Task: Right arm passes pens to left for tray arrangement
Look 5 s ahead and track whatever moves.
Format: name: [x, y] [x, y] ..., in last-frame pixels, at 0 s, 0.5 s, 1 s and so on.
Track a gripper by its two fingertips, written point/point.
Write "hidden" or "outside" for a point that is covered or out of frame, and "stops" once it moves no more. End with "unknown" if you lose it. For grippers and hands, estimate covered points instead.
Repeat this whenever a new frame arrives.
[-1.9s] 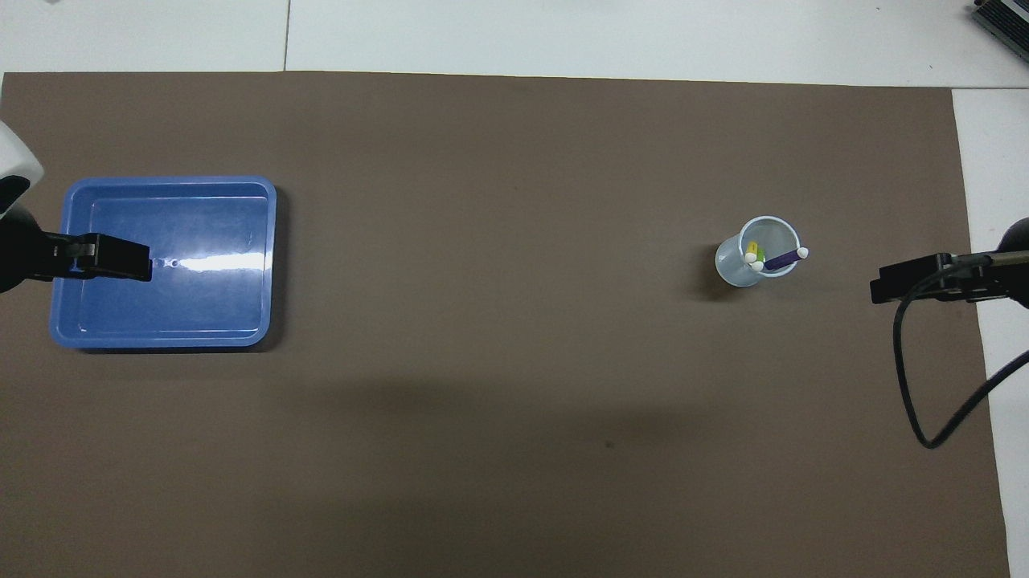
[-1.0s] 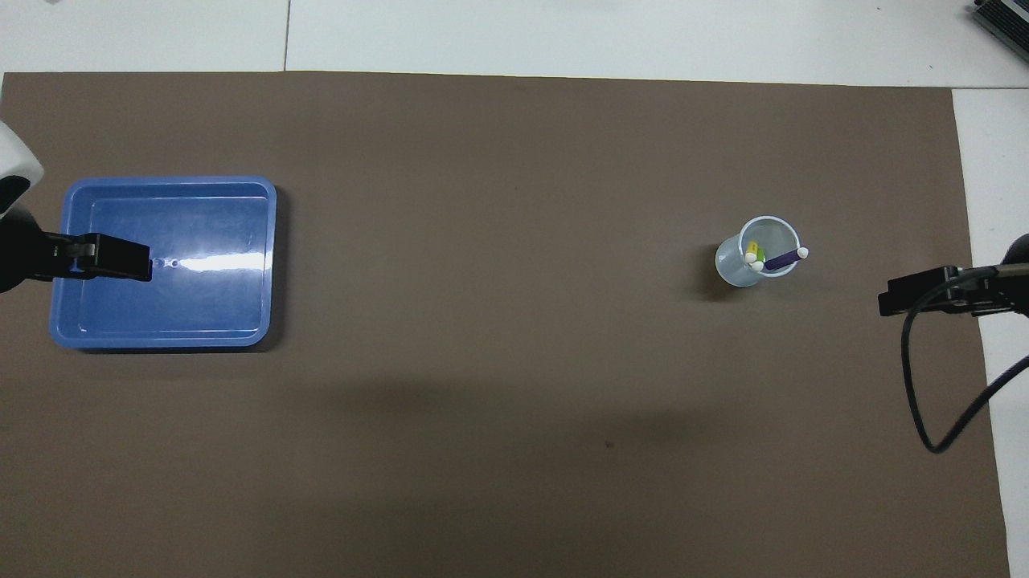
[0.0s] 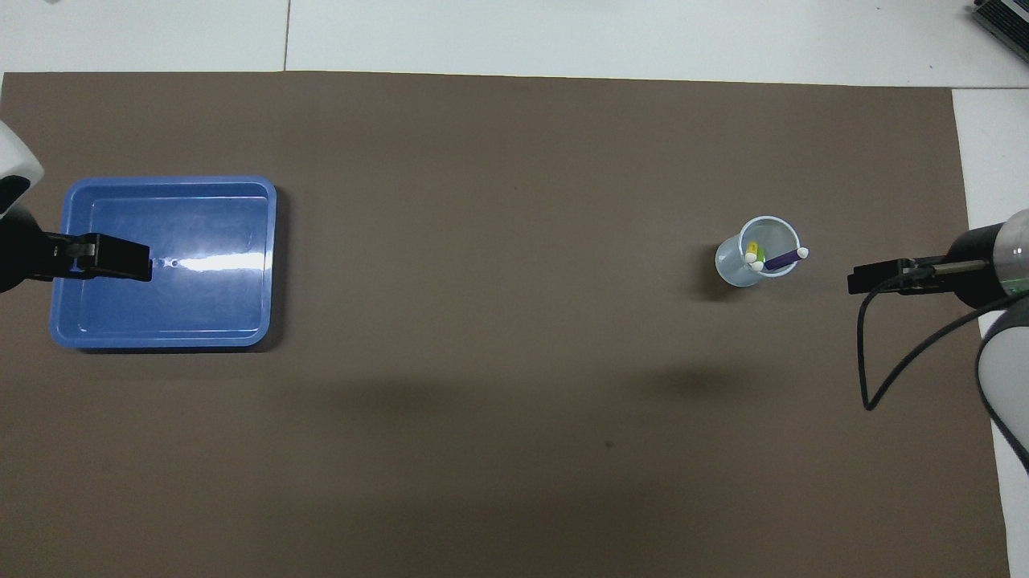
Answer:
purple marker: [772, 265] [772, 265] [772, 265] [772, 265] [772, 265] [772, 265] [772, 262] [775, 260] [798, 234] [814, 236] [773, 247]
robot's right gripper: [929, 282]/[854, 284] [890, 244]/[825, 244] [850, 237]/[798, 233] [830, 240]/[785, 237] [815, 248]/[776, 245] [809, 253]/[780, 251] [800, 256]/[787, 255] [801, 255]/[789, 254] [821, 229]/[809, 228] [831, 230]/[818, 230] [797, 245]/[783, 246]

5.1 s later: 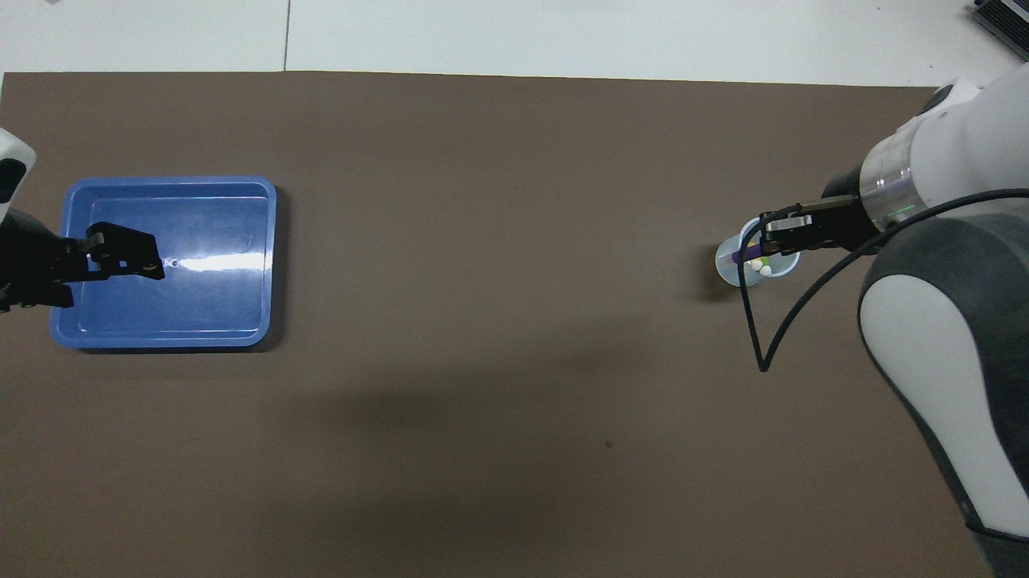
purple marker: [765, 249] [636, 233] [497, 228] [471, 227] [447, 233] [431, 244] stops
robot's left gripper: [155, 269]/[69, 296] [222, 273]/[160, 326] [276, 239]/[251, 317] [302, 200]/[295, 282] [355, 180]/[356, 262] [387, 179]/[391, 255] [393, 186]/[397, 250] [394, 193]/[398, 248] [397, 197]/[401, 245] [398, 192]/[403, 254] [395, 189]/[401, 261]
robot's right gripper: [776, 246]/[762, 247] [658, 231]/[645, 226] [501, 234]/[490, 223] [479, 235]/[470, 222] [457, 241]/[449, 226] [443, 250]/[436, 235] [437, 256]/[429, 241] [439, 254]/[431, 239] [441, 252]/[434, 238] [435, 255]/[427, 240] [432, 254]/[425, 239]

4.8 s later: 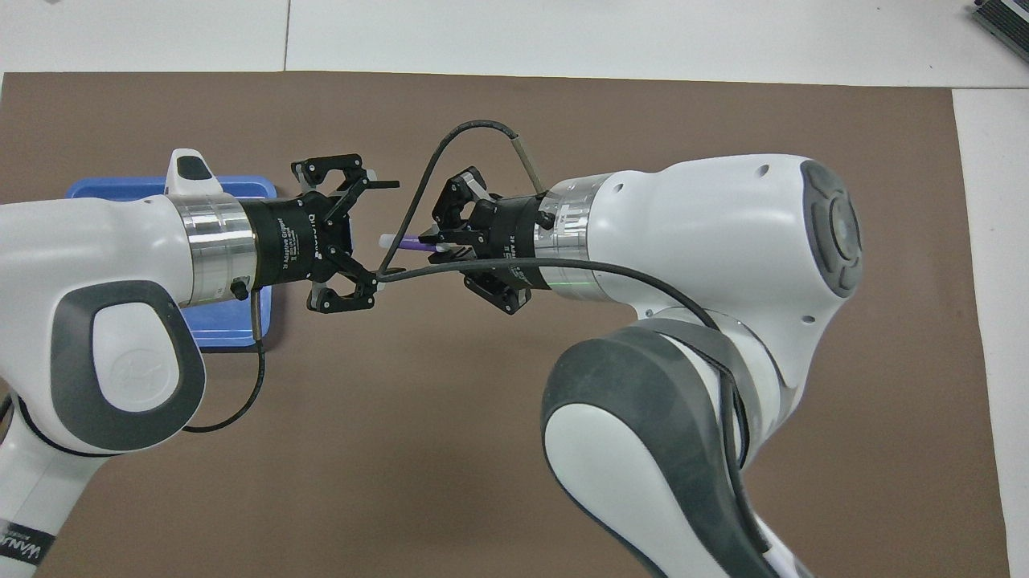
purple marker: [426, 244] [424, 243] [423, 242] [420, 244] [415, 246] [397, 247] [350, 265] [290, 281] [190, 265] [136, 262] [121, 258]
robot's left gripper: [391, 184]/[398, 263] [415, 216]/[417, 246] [412, 208]/[416, 257] [418, 224]/[419, 246] [415, 231]/[416, 245] [404, 234]/[404, 248] [368, 237]/[366, 251] [303, 259]/[295, 267] [187, 249]/[176, 249] [149, 256]/[138, 257] [140, 247]/[130, 247]
robot's right gripper: [434, 253]/[427, 238] [431, 253]/[424, 238] [431, 252]/[423, 237] [431, 252]/[423, 237] [427, 254]/[420, 239] [422, 261]/[412, 242] [485, 278]/[446, 206] [714, 278]/[652, 231] [828, 257]/[758, 251] [813, 248]/[750, 276] [782, 231]/[740, 276]

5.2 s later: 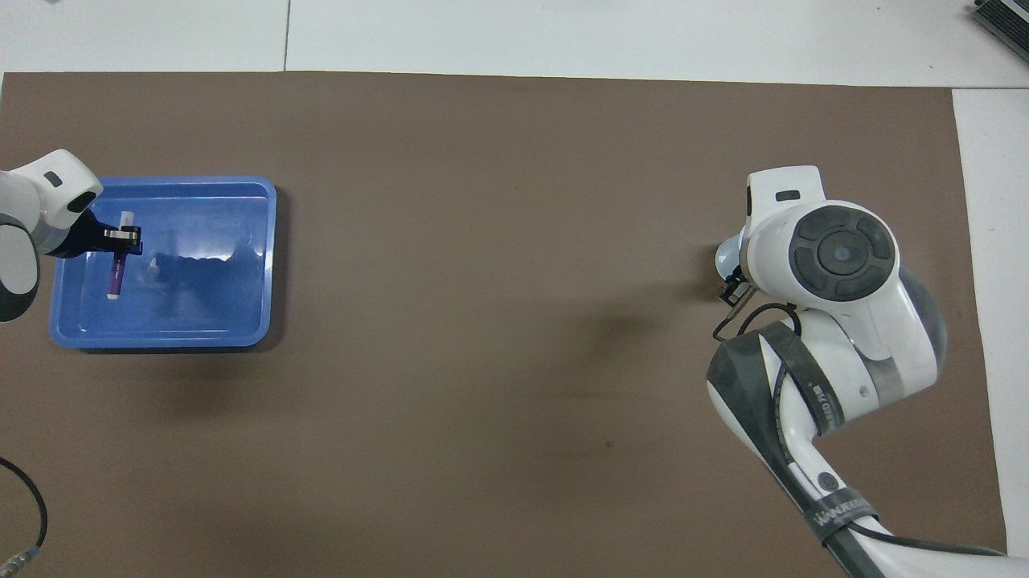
purple marker: [119, 255] [114, 262] [115, 269] [118, 272] [126, 274] stops
robot's left gripper: [134, 247]/[124, 247] [125, 254]/[115, 253] [126, 261]/[116, 261] [133, 261]/[102, 260] [139, 261]/[91, 259] [145, 252]/[88, 249] [149, 237]/[90, 232] [150, 242]/[91, 243] [157, 242]/[96, 247] [154, 244]/[93, 250] [160, 250]/[100, 258]
robot's right gripper: [775, 234]/[735, 279] [769, 250]/[733, 293] [778, 252]/[747, 291] [779, 256]/[752, 289] [781, 252]/[760, 277] [774, 253]/[756, 276] [772, 252]/[755, 273] [771, 255]/[755, 274] stops

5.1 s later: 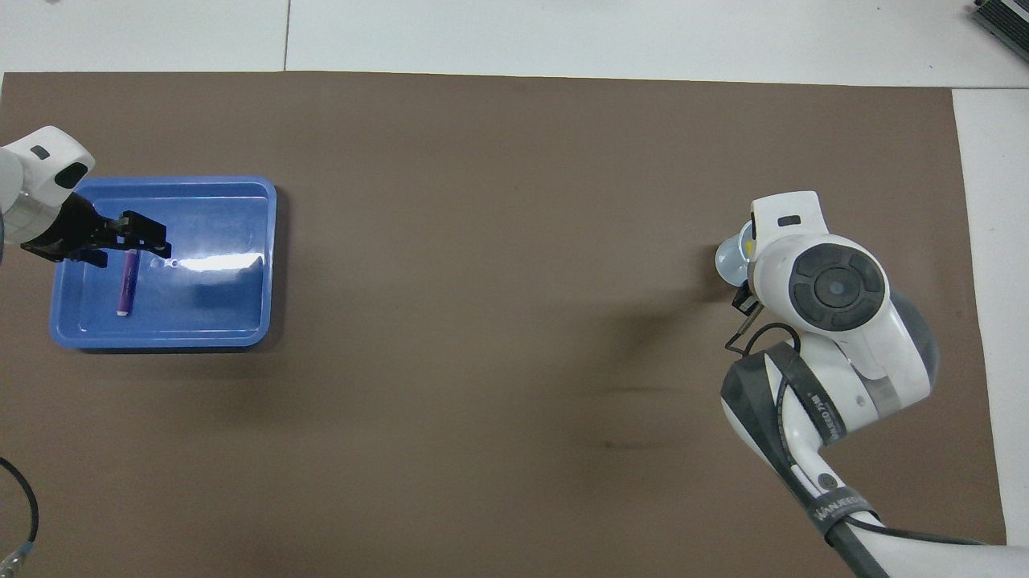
yellow marker: [754, 254] [754, 252] [759, 250] [767, 246] hidden hidden [783, 249] [769, 245] [739, 252] [702, 260] [664, 268]
green marker: hidden hidden hidden hidden hidden hidden hidden hidden [735, 263] [704, 271] [665, 279]
robot's left gripper: [163, 250]/[102, 259] [167, 250]/[106, 260] [169, 250]/[108, 260] [175, 250]/[113, 260] [176, 251]/[113, 262] [176, 252]/[114, 262] [175, 251]/[113, 262] [188, 251]/[131, 267] [228, 256]/[183, 301] [276, 237]/[244, 301] [312, 231]/[288, 300]
robot's right gripper: [767, 260]/[758, 271] [770, 258]/[762, 269] [774, 252]/[766, 263] [784, 244]/[774, 255] [782, 251]/[773, 262] [791, 251]/[781, 263] [799, 246]/[788, 259] [781, 241]/[770, 254] [749, 257]/[736, 266] [714, 269]/[700, 274] [679, 279]/[664, 278]

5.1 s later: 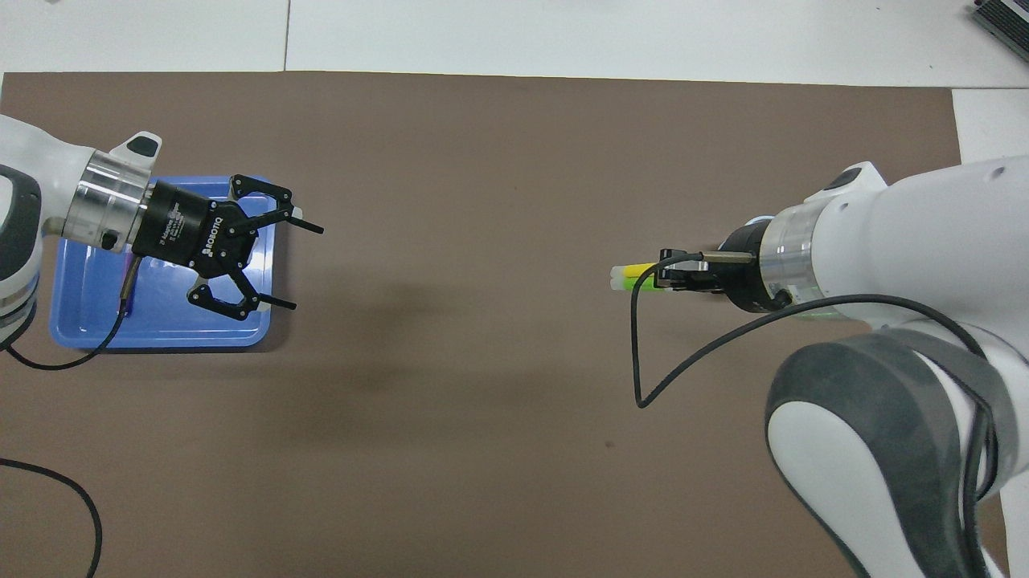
yellow marker: [658, 270] [621, 263] [603, 247] [576, 227] [523, 229] [475, 245] [471, 246] hidden hidden hidden hidden
green marker: [658, 281] [618, 274] [596, 256] [568, 233] [515, 234] [469, 249] [459, 247] [439, 245] [425, 250] stops
robot's left gripper: [317, 232]/[292, 301] [313, 230]/[289, 300] [312, 230]/[289, 300] [318, 231]/[294, 302] [346, 218]/[327, 295] [387, 201]/[378, 279] [383, 184]/[380, 266] [422, 178]/[426, 260] [416, 185]/[427, 262] [412, 200]/[423, 266] [414, 223]/[421, 264]
robot's right gripper: [672, 281]/[658, 279] [642, 274]/[629, 266] [622, 259]/[613, 247] [598, 240]/[593, 223] [532, 242]/[530, 225] [487, 256]/[486, 237] [482, 252]/[483, 234] [457, 254]/[458, 235] [440, 262]/[441, 243] stops

